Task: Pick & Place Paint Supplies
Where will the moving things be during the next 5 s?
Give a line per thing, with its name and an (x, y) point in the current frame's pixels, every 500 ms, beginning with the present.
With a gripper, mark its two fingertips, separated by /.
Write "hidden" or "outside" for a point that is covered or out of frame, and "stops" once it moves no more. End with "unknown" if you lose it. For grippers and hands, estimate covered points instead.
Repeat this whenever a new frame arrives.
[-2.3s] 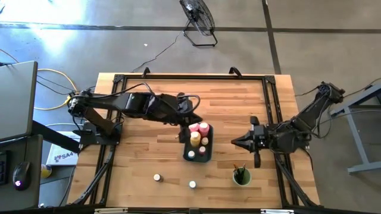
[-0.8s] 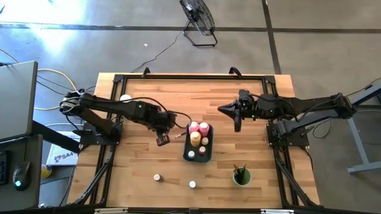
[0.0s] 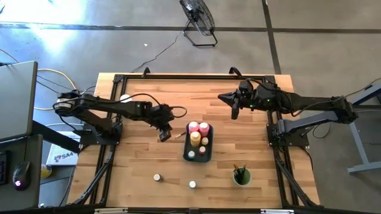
robot's left gripper: (172, 129)/(172, 129) (173, 134)/(174, 137) (174, 135)/(175, 138) (176, 136)/(177, 138) (174, 134)/(175, 137) (175, 137)/(176, 139) stops
robot's right gripper: (218, 97)/(218, 96) (217, 101)/(217, 101) (218, 102)/(218, 102) stops

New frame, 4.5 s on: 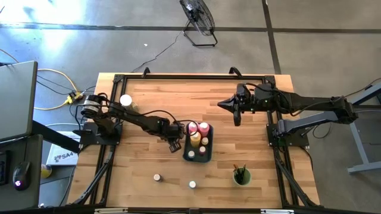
thin paintbrush: (186, 133) (186, 132) (182, 122) (179, 110) (181, 93) (186, 88) (189, 92) (192, 95) (193, 96) stops
robot's left gripper: (175, 137)/(175, 137) (176, 137)/(176, 137) (175, 134)/(175, 134) (168, 118)/(168, 118) (172, 102)/(172, 102) (176, 98)/(176, 98) (179, 102)/(179, 102) (181, 106)/(181, 106) (181, 107)/(181, 107) (182, 109)/(182, 109) (184, 113)/(184, 113)
robot's right gripper: (218, 104)/(218, 104) (218, 104)/(218, 104) (218, 104)/(218, 104) (219, 97)/(219, 97) (215, 95)/(215, 95) (204, 94)/(204, 94) (201, 97)/(202, 92) (195, 103)/(195, 96) (193, 102)/(193, 96) (194, 98)/(194, 93) (194, 97)/(194, 96)

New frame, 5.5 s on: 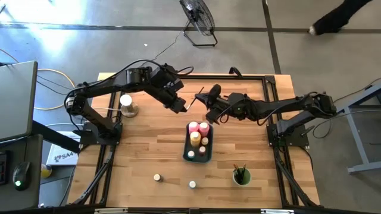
thin paintbrush: (195, 98) (198, 94) (200, 91) (202, 87) (221, 82) (238, 88) (246, 99) (249, 119) (249, 130) (245, 136) (236, 140)
robot's left gripper: (186, 112)/(186, 112) (187, 111)/(187, 111) (186, 109)/(188, 111) (184, 101)/(187, 104) (184, 99)/(186, 101) (192, 88)/(194, 92) (200, 92)/(200, 98) (206, 100)/(206, 106) (234, 118)/(231, 125) (239, 130)/(237, 137) (240, 135)/(238, 144)
robot's right gripper: (196, 95)/(196, 95) (196, 94)/(196, 94) (197, 93)/(197, 93) (205, 83)/(205, 83) (223, 78)/(223, 78) (243, 90)/(243, 90) (243, 103)/(244, 103) (247, 122)/(247, 122) (247, 133)/(247, 133) (242, 138)/(242, 138) (235, 143)/(235, 142)

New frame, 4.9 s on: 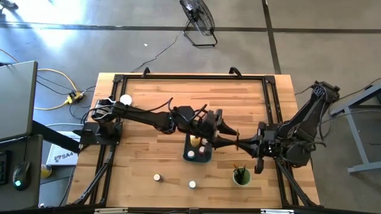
thin paintbrush: (238, 140) (232, 140) (232, 140) (232, 141) (232, 142) (231, 146) (230, 145) (230, 144) (231, 144) (239, 147) (247, 150)
robot's left gripper: (240, 135)/(238, 143) (240, 136)/(238, 142) (239, 138)/(239, 139) (239, 139)/(239, 139) (239, 140)/(239, 140) (238, 141)/(238, 142) (238, 141)/(238, 141) (238, 141)/(238, 141) (239, 134)/(238, 139) (235, 125)/(233, 133) (233, 114)/(232, 122)
robot's right gripper: (236, 142)/(236, 142) (231, 142)/(231, 142) (231, 142)/(231, 142) (231, 142)/(231, 142) (231, 146)/(231, 145) (233, 146)/(233, 141) (227, 144)/(227, 139) (227, 142)/(227, 142) (227, 143)/(227, 142) (237, 134)/(237, 134) (251, 137)/(251, 136)

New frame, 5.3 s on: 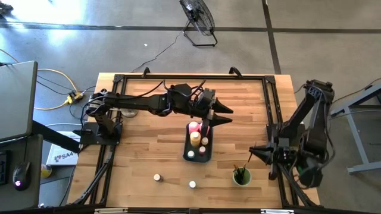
thin paintbrush: (252, 152) (248, 172) (245, 173) (243, 174) stops
robot's left gripper: (234, 113)/(233, 121) (233, 115)/(232, 122) (230, 118)/(230, 126) (230, 118)/(230, 126) (230, 118)/(230, 126) (226, 114)/(225, 122) (193, 126)/(193, 133) (173, 155)/(173, 157) (157, 165)/(157, 166) (153, 169)/(153, 171) (156, 172)/(155, 178)
robot's right gripper: (250, 148)/(250, 148) (248, 168)/(248, 168) (241, 176)/(241, 176) (239, 179)/(239, 174) (240, 181)/(241, 173) (240, 179)/(241, 170) (246, 164)/(246, 157) (231, 160)/(230, 153) (222, 145)/(223, 138) stops

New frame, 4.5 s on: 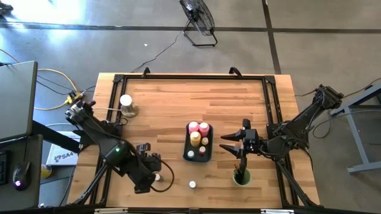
robot's left gripper: (153, 169)/(153, 171) (156, 172)/(155, 178) (159, 170)/(157, 182) (159, 171)/(158, 180) (156, 170)/(155, 179) (158, 172)/(157, 181) (158, 173)/(158, 182) (159, 177)/(158, 186) stops

